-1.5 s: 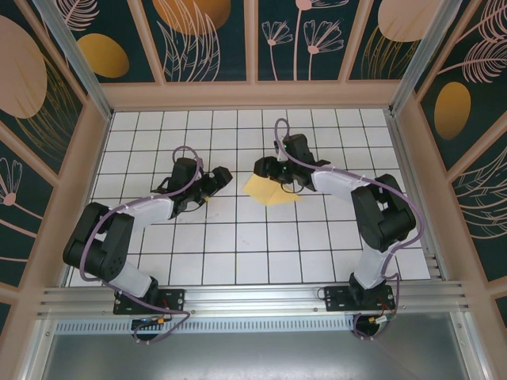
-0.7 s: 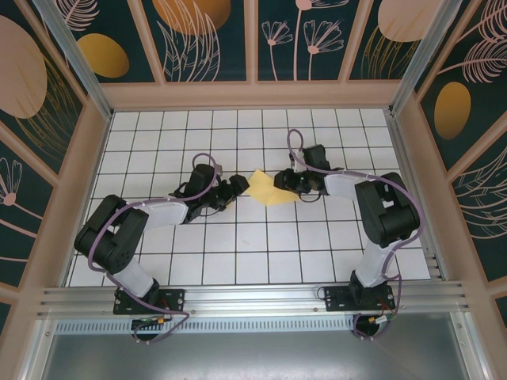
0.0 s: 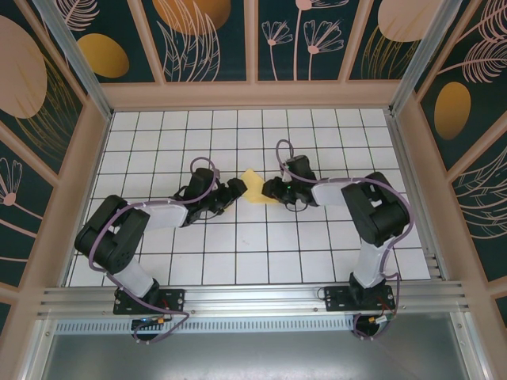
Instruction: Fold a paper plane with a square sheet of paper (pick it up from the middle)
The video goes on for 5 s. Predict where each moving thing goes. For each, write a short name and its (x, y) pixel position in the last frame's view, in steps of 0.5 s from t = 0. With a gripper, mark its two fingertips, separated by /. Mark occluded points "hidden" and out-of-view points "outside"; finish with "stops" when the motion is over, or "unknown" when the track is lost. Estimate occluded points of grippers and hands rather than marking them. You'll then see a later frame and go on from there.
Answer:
yellow paper sheet: (256, 188) (254, 188) (253, 188) (253, 188) (253, 188) (253, 188) (252, 187) (252, 186) (249, 185) (246, 185) (245, 187)
robot's left gripper: (233, 201)/(245, 189) (232, 201)/(243, 189) (234, 201)/(244, 189) (239, 202)/(248, 191) (244, 201)/(251, 191) (248, 198)/(253, 191) (252, 192)/(252, 191) (248, 194)/(249, 193) stops
robot's right gripper: (263, 192)/(270, 194) (255, 181)/(261, 182) (260, 187)/(265, 188) (262, 186)/(267, 188) (262, 186)/(267, 188) (262, 185)/(267, 188) (262, 173)/(273, 175) (263, 187)/(275, 180) (254, 201)/(263, 191) (251, 203)/(258, 194) (251, 195)/(252, 194)

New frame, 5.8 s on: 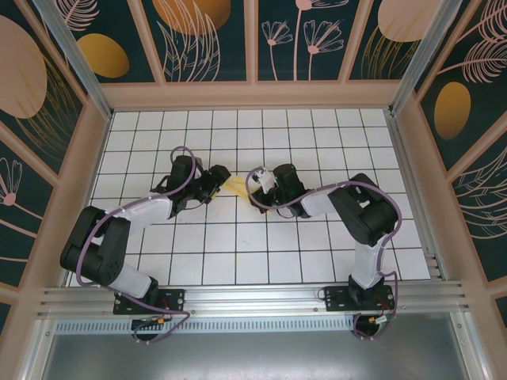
robot's left gripper: (219, 188)/(229, 175) (223, 188)/(232, 178) (230, 187)/(237, 179) (235, 189)/(240, 184) (239, 190)/(243, 186) (243, 186)/(245, 184) (240, 189)/(241, 188) stops

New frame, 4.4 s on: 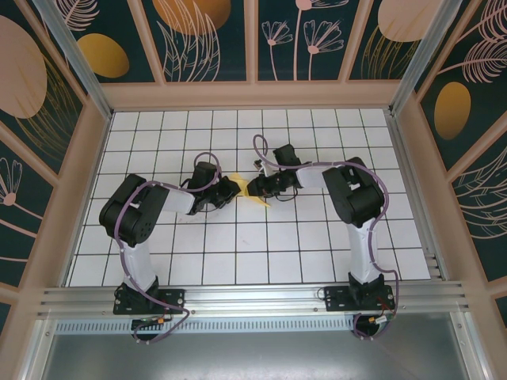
robot's left gripper: (239, 192)/(240, 190) (238, 192)/(240, 190) (240, 189)/(243, 186) (246, 192)/(248, 190) stops
robot's right gripper: (246, 194)/(249, 194) (251, 196)/(253, 196) (253, 196)/(253, 196) (252, 196)/(253, 197) (252, 196)/(253, 196) (254, 195)/(257, 195) (258, 198)/(258, 198) (259, 199)/(259, 199) (258, 199)/(259, 199) (261, 200)/(264, 201) (262, 198)/(265, 199)

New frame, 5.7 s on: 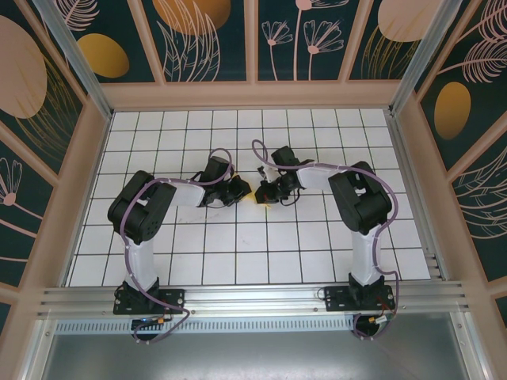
robot's left gripper: (248, 193)/(250, 191) (248, 193)/(250, 191) (248, 193)/(250, 192) (248, 193)/(250, 191) (248, 193)/(250, 191) (248, 193)/(250, 191) (241, 187)/(245, 185) (231, 182)/(235, 180) (220, 183)/(223, 181) (210, 178)/(213, 176) (251, 191)/(251, 190)

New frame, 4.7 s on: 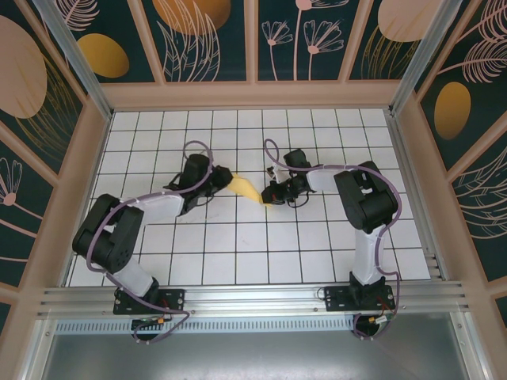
robot's left gripper: (228, 176)/(230, 174) (256, 191)/(256, 191) (258, 193)/(259, 192) (252, 192)/(254, 190) (232, 183)/(234, 181) (213, 180)/(215, 178) (218, 171)/(222, 168) (237, 182)/(244, 178) (237, 186)/(247, 180) (238, 191)/(240, 190) (248, 176)/(249, 175)
robot's right gripper: (262, 202)/(262, 202) (262, 202)/(262, 202) (262, 202)/(262, 202) (263, 202)/(263, 202) (263, 202)/(263, 202) (263, 202)/(263, 202) (263, 192)/(263, 192) (269, 190)/(270, 190) (259, 197)/(263, 197) (258, 195)/(264, 196) (288, 162)/(300, 166)

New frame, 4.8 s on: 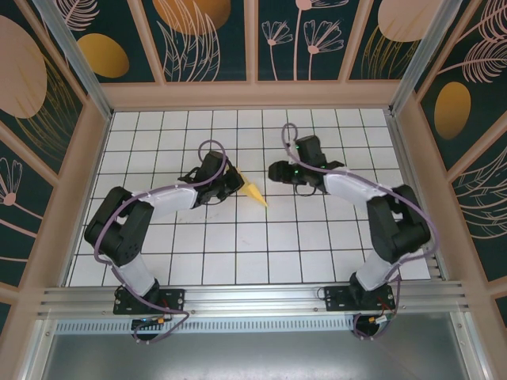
yellow paper sheet: (246, 185) (255, 185) (265, 184) (268, 185) (266, 186) (265, 187) (265, 187) (265, 187) (265, 186) (265, 174) (265, 164)
robot's left gripper: (241, 183)/(241, 182) (262, 173)/(263, 172) (262, 183)/(263, 183) (257, 189)/(257, 189) (255, 191)/(256, 191) (256, 191)/(256, 191) (256, 191)/(256, 191) (256, 191)/(256, 191) (256, 191)/(256, 191) (243, 180)/(250, 177) (207, 179)/(223, 171)
robot's right gripper: (270, 174)/(280, 175) (292, 166)/(304, 170) (281, 180)/(288, 182) (270, 182)/(277, 183) (268, 187)/(277, 188) (268, 187)/(278, 188) (264, 197)/(273, 198) (262, 200)/(274, 199) (266, 198)/(274, 197) (273, 193)/(273, 193) (271, 165)/(271, 165)

